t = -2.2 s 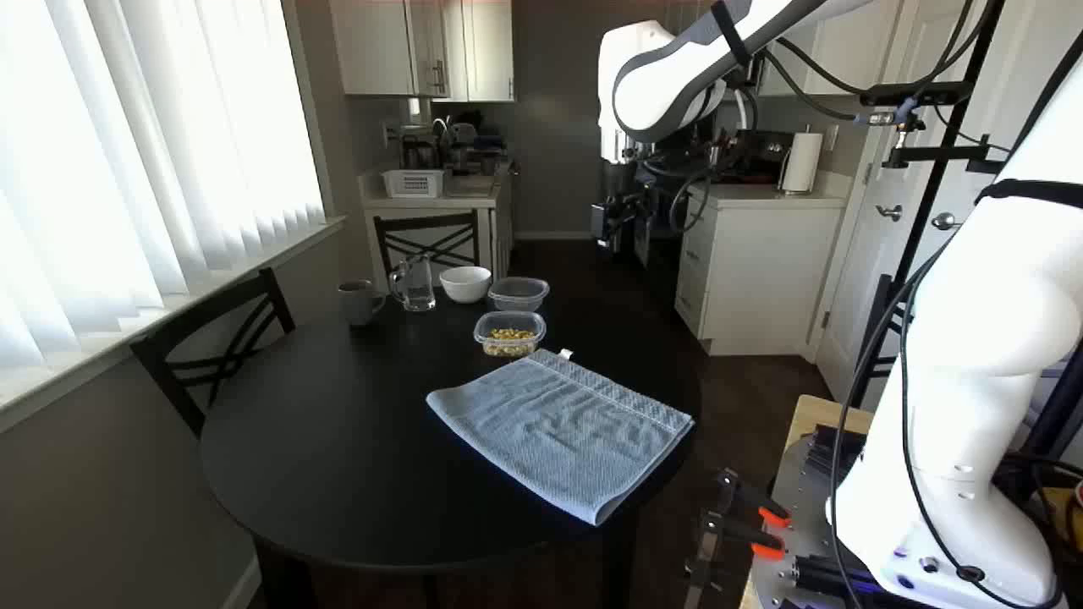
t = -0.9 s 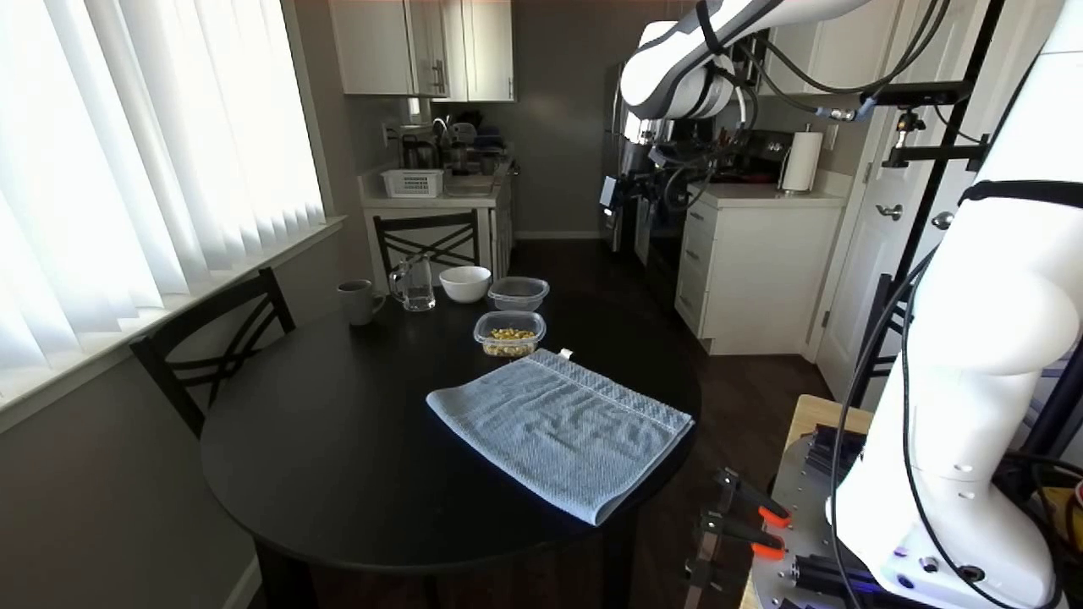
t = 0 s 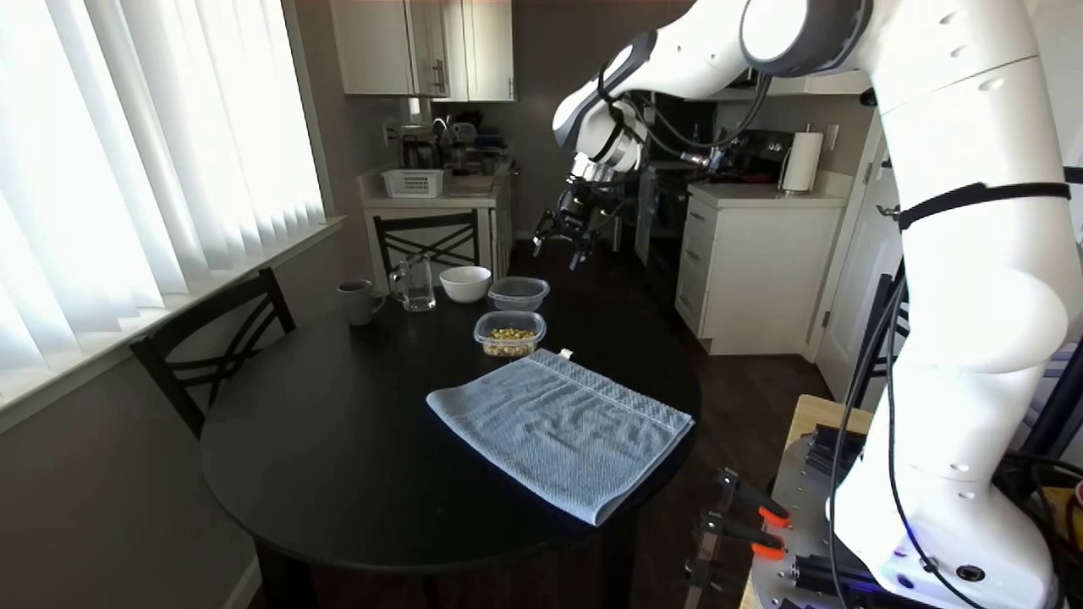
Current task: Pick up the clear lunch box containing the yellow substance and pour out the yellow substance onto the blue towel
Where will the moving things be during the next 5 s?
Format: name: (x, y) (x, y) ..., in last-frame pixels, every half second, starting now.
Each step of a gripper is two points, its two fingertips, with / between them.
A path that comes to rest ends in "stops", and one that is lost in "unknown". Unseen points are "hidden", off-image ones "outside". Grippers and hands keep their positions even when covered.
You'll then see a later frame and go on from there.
gripper: (571, 270)/(537, 258) (564, 291)/(530, 281) (566, 298)/(532, 292) (564, 300)/(530, 294) (562, 320)/(527, 314) (555, 336)/(521, 330) (551, 336)/(525, 332) (542, 329)/(534, 328) (544, 332)/(533, 330) (549, 330)/(521, 327) (561, 339)/(526, 337)

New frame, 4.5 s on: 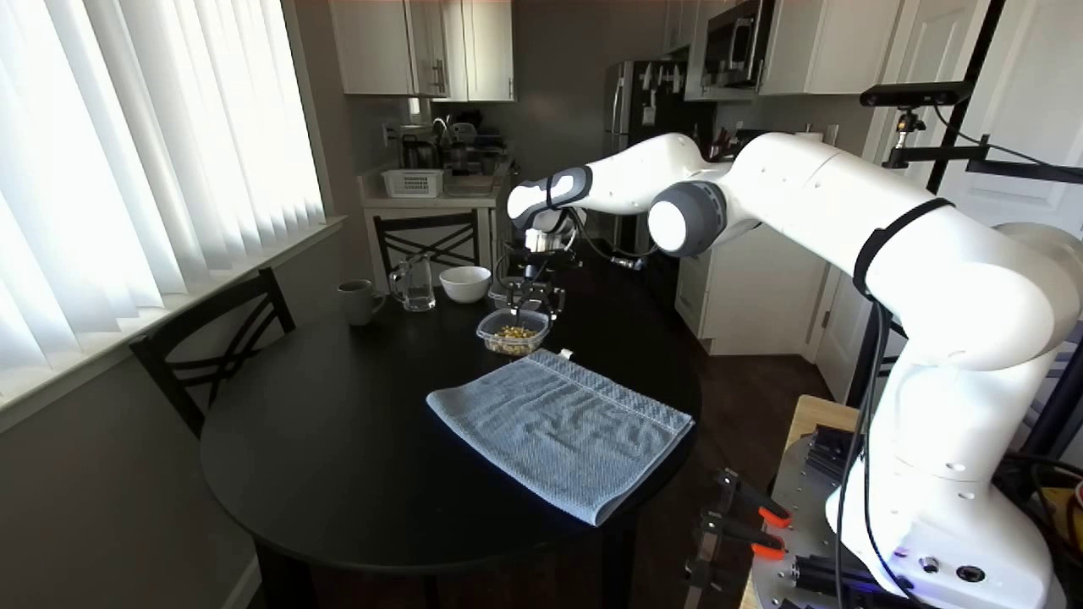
clear plastic lunch box: (513, 332) (513, 332) (513, 332) (514, 333) (514, 334) (510, 341) (507, 348) (523, 340) (559, 329) (591, 335) (619, 330)
yellow food pieces: (513, 340) (513, 340) (513, 340) (514, 341) (514, 343) (510, 352) (507, 361) (523, 355) (555, 350) (584, 362) (608, 360)
gripper: (548, 330)/(519, 326) (562, 340)/(527, 338) (565, 346)/(531, 345) (558, 344)/(533, 342) (549, 345)/(541, 344) (537, 332)/(534, 331) (536, 336)/(532, 336) (547, 320)/(543, 321) (579, 287)/(576, 290) (604, 296)/(602, 299) (624, 290)/(622, 293)

